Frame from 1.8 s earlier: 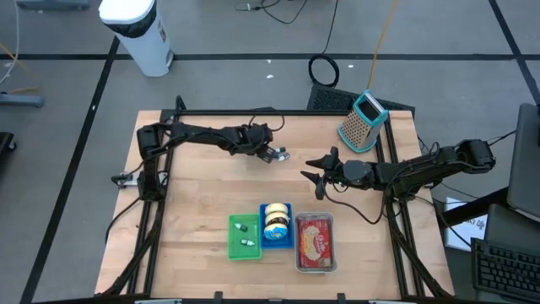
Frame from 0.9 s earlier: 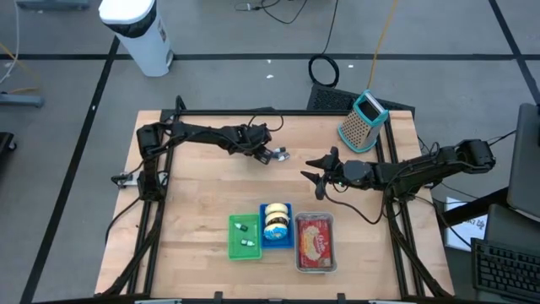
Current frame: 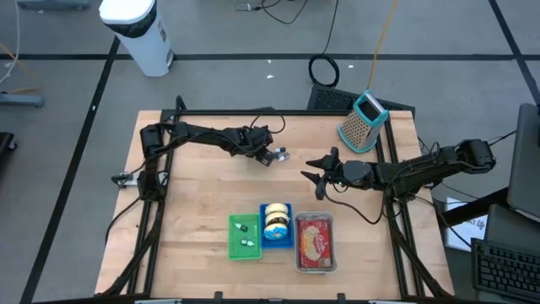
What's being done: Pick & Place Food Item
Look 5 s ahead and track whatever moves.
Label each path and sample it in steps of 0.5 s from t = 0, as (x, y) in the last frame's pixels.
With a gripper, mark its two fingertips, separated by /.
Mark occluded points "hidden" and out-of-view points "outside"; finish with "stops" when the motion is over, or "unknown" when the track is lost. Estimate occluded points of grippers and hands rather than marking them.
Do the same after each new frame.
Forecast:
robot's left gripper: (254, 148)/(261, 153) (256, 148)/(260, 150) (258, 150)/(260, 152) (252, 207)/(251, 211) (241, 232)/(240, 236) (243, 230)/(242, 235) (246, 220)/(246, 232) (261, 198)/(260, 209) (276, 162)/(278, 174) (280, 154)/(283, 166) (272, 145)/(277, 155)

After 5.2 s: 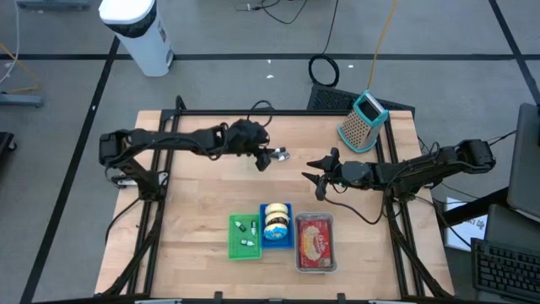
dark blue tube: (272, 155) (272, 155) (272, 155) (272, 155) (272, 154) (271, 153) hidden hidden hidden hidden (242, 234)
robot's left gripper: (269, 142)/(274, 151) (272, 146)/(278, 158) (269, 149)/(273, 160) (267, 153)/(269, 162) (269, 156)/(270, 160) (267, 152)/(268, 156) (250, 185)/(250, 188) (241, 232)/(240, 237) (241, 234)/(240, 238) (241, 233)/(240, 237) (242, 224)/(240, 236)

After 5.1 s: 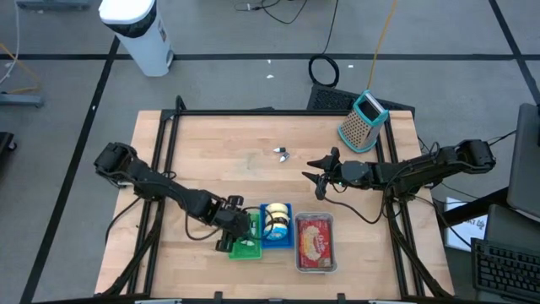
small dark dropper bottle 2: (279, 150) (279, 150) (279, 150) (279, 150) (279, 150) (279, 150) (279, 149) (274, 155) (266, 166) (262, 171) (260, 170)
robot's left gripper: (244, 223)/(241, 235) (263, 157)/(268, 167) (270, 137)/(276, 148) (274, 144)/(279, 156) (254, 136)/(258, 150) (244, 141)/(249, 154) (243, 140)/(249, 153) (243, 141)/(249, 154) (256, 154)/(259, 169) (264, 161)/(265, 177) (263, 163)/(264, 178)
robot's right gripper: (302, 171)/(306, 163) (302, 171)/(306, 163) (302, 171)/(306, 163) (304, 172)/(308, 164) (289, 158)/(292, 150) (279, 151)/(281, 143) (282, 154)/(283, 148) (279, 152)/(280, 149) (268, 161)/(268, 158) (265, 175)/(265, 171) (263, 173)/(263, 170)

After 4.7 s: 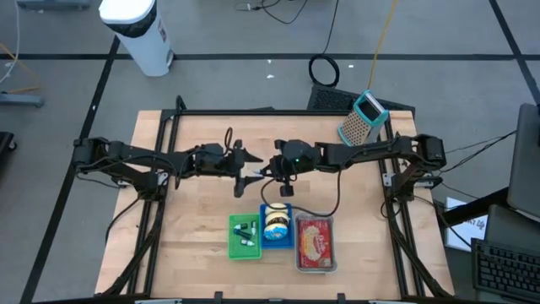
small dark dropper bottle 2: (261, 172) (259, 169) (260, 170) (260, 169) (259, 169) (260, 169) (260, 170) (257, 180) (251, 196) (244, 223) (241, 239)
robot's left gripper: (264, 162)/(265, 178) (261, 163)/(262, 178) (263, 163)/(263, 179) (263, 168)/(263, 174) (263, 168)/(264, 173) (264, 163)/(265, 174) (264, 164)/(264, 174) (263, 166)/(263, 169) (255, 176)/(254, 180) (244, 229)/(242, 232) (244, 241)/(242, 245)
robot's right gripper: (264, 174)/(264, 171) (264, 172)/(264, 168) (265, 172)/(264, 169) (265, 172)/(264, 169) (265, 172)/(264, 169) (265, 173)/(264, 169) (265, 173)/(264, 169) (265, 173)/(264, 168) (279, 168)/(281, 154) (281, 169)/(283, 156) (282, 170)/(284, 158)

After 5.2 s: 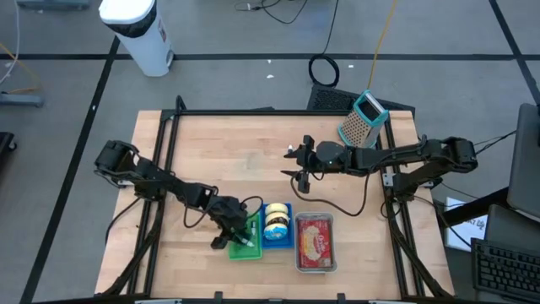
small dark dropper bottle 3: (290, 151) (290, 151) (290, 151) (290, 151) hidden hidden (288, 148) (287, 147) (287, 146) (284, 149) (271, 163)
robot's left gripper: (245, 238)/(242, 244) (246, 226)/(241, 236) (255, 182)/(252, 194) (257, 168)/(258, 180) (259, 170)/(260, 181) (260, 170)/(260, 181) (259, 170)/(260, 182) (259, 170)/(260, 182) (259, 170)/(260, 182) (261, 168)/(262, 180) (262, 167)/(263, 178)
robot's right gripper: (281, 170)/(284, 157) (283, 160)/(288, 148) (290, 152)/(297, 145) (287, 153)/(295, 147) (289, 154)/(295, 148) (291, 150)/(291, 150) (292, 150)/(294, 147) (283, 147)/(291, 139) (287, 148)/(293, 142) (282, 147)/(284, 145) (273, 165)/(274, 162)

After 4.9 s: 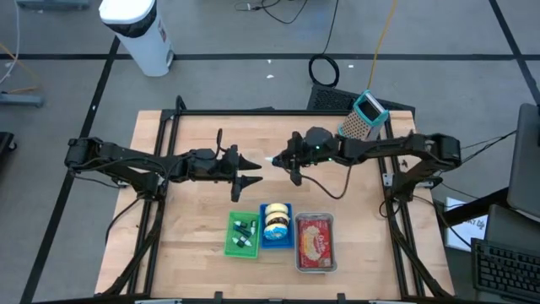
small dark dropper bottle 3: (272, 160) (269, 172) (268, 174) (268, 174) (263, 182) (251, 212) (243, 237) (248, 239) stops
robot's left gripper: (262, 167)/(263, 178) (266, 167)/(267, 178) (271, 171)/(271, 183) (271, 172)/(271, 182) (270, 173)/(269, 176) (246, 220)/(245, 222) (244, 233)/(242, 238) (237, 221)/(235, 228) (216, 187)/(212, 197) (208, 188)/(204, 198) (209, 181)/(206, 191)
robot's right gripper: (274, 161)/(274, 158) (271, 174)/(271, 171) (270, 176)/(270, 173) (271, 177)/(270, 173) (273, 181)/(273, 174) (290, 175)/(290, 164) (292, 173)/(291, 161) (293, 171)/(292, 161) (318, 171)/(317, 159) (338, 163)/(339, 151) (338, 168)/(338, 157)

